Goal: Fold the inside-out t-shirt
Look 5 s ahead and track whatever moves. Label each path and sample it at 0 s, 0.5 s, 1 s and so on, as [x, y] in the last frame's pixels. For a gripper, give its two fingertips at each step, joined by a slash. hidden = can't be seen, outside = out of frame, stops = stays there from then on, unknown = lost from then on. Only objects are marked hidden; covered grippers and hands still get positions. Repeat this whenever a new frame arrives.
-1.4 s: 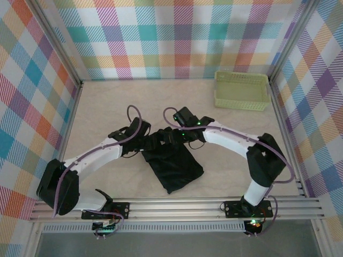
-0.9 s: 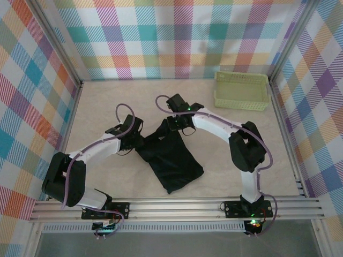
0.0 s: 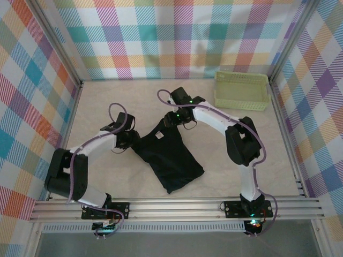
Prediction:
robot's left gripper: [129, 143]/[137, 139] [138, 130]/[138, 129] [128, 134]/[136, 131] [133, 143]/[137, 141] [135, 136]/[135, 136] [129, 132]/[132, 131] [121, 142]/[132, 134] [138, 146]/[147, 139] [140, 148]/[146, 143] [142, 147]/[145, 144] [148, 143]/[149, 142]
robot's right gripper: [168, 123]/[177, 121] [168, 119]/[168, 119] [171, 117]/[171, 117] [171, 117]/[172, 117] [175, 116]/[175, 116] [175, 116]/[177, 115] [171, 118]/[184, 116] [169, 130]/[181, 129] [168, 132]/[177, 131] [169, 133]/[174, 133] [172, 137]/[173, 137]

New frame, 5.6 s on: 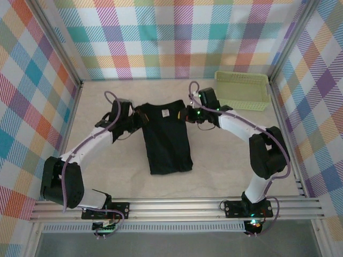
black t-shirt: [166, 137] [164, 89] [167, 121] [168, 136] [166, 135] [166, 133] [166, 131] [166, 131] [166, 131] [163, 129] [149, 120]
robot's left gripper: [145, 120]/[146, 119] [146, 91]/[147, 90] [155, 148]/[156, 148] [150, 137]/[151, 136] [146, 137]/[147, 136] [142, 133]/[149, 131] [140, 133]/[152, 127] [143, 134]/[152, 130] [142, 137]/[161, 132] [154, 138]/[172, 136] [113, 116]/[129, 113]
robot's right gripper: [179, 116]/[180, 116] [181, 84]/[182, 84] [187, 138]/[187, 138] [182, 126]/[183, 126] [180, 127]/[180, 127] [180, 125]/[185, 125] [177, 121]/[189, 123] [179, 126]/[187, 128] [190, 121]/[205, 123] [199, 136]/[214, 138] [200, 139]/[215, 141]

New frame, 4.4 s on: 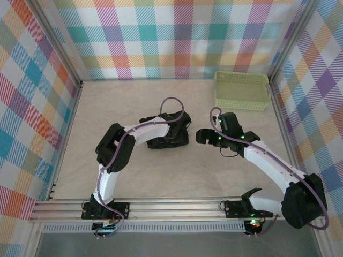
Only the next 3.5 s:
black t-shirt: [166, 131] [152, 122] [138, 113] [123, 103] [113, 105] [106, 107] stops
robot's left gripper: [157, 140]/[175, 138] [120, 121]/[137, 118] [126, 110]/[144, 109] [138, 112]/[151, 109] [117, 116]/[130, 112] [104, 122]/[123, 115] [103, 135]/[122, 131] [110, 131]/[128, 129]
robot's right gripper: [198, 137]/[213, 139] [199, 139]/[215, 140] [200, 139]/[216, 141] [201, 143]/[217, 145] [202, 142]/[218, 144] [218, 128]/[238, 128] [227, 132]/[246, 132] [224, 128]/[241, 128]

